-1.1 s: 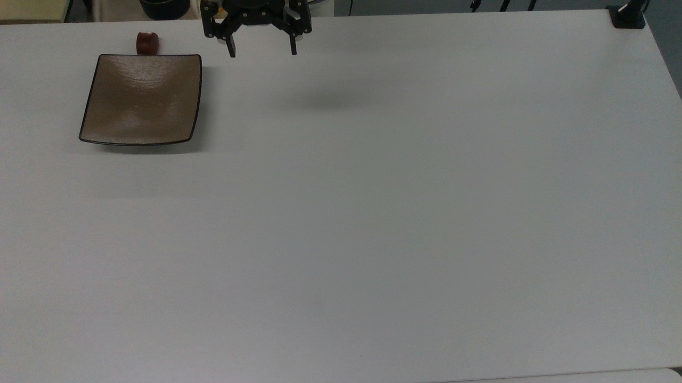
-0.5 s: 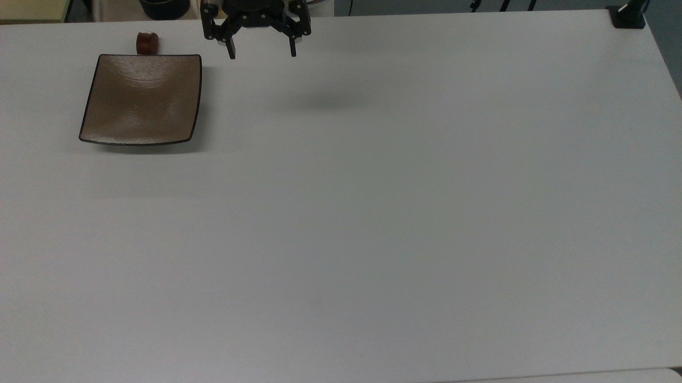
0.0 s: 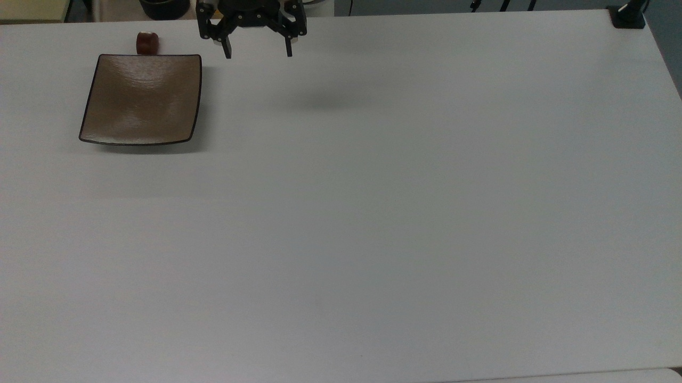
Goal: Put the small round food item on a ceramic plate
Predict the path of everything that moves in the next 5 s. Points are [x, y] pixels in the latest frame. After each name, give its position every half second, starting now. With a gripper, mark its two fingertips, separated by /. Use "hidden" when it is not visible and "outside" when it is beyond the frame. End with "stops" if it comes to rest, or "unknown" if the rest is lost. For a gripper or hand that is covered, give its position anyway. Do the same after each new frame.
small reddish-brown food item: [147, 45] [147, 45] [147, 45] [147, 45] [147, 45] [147, 45] [147, 45] [147, 45] [144, 43] [139, 33] [126, 32]
gripper: [231, 53]/[286, 51] [206, 49]/[261, 50] [158, 33]/[212, 35] [155, 28]/[204, 28] [131, 22]/[177, 24] [119, 30]/[161, 30] [121, 41]/[162, 41] [125, 48]/[161, 47] [140, 49]/[151, 49] [135, 32]/[144, 32] [123, 30]/[134, 29]

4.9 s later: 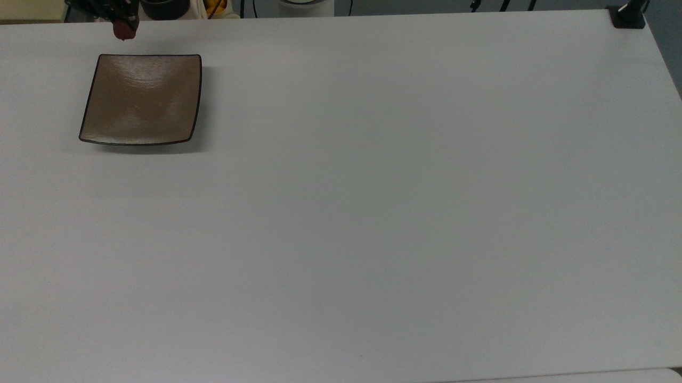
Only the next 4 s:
small reddish-brown food item: [125, 28] [137, 64] [154, 101] [155, 106] stops
gripper: [122, 28]/[134, 27] [137, 65]/[148, 65] [149, 96]/[165, 98] [131, 91]/[173, 94] [122, 68]/[167, 70] [159, 49]/[209, 51] [226, 40]/[281, 43] [237, 36]/[294, 38] [230, 42]/[287, 46]

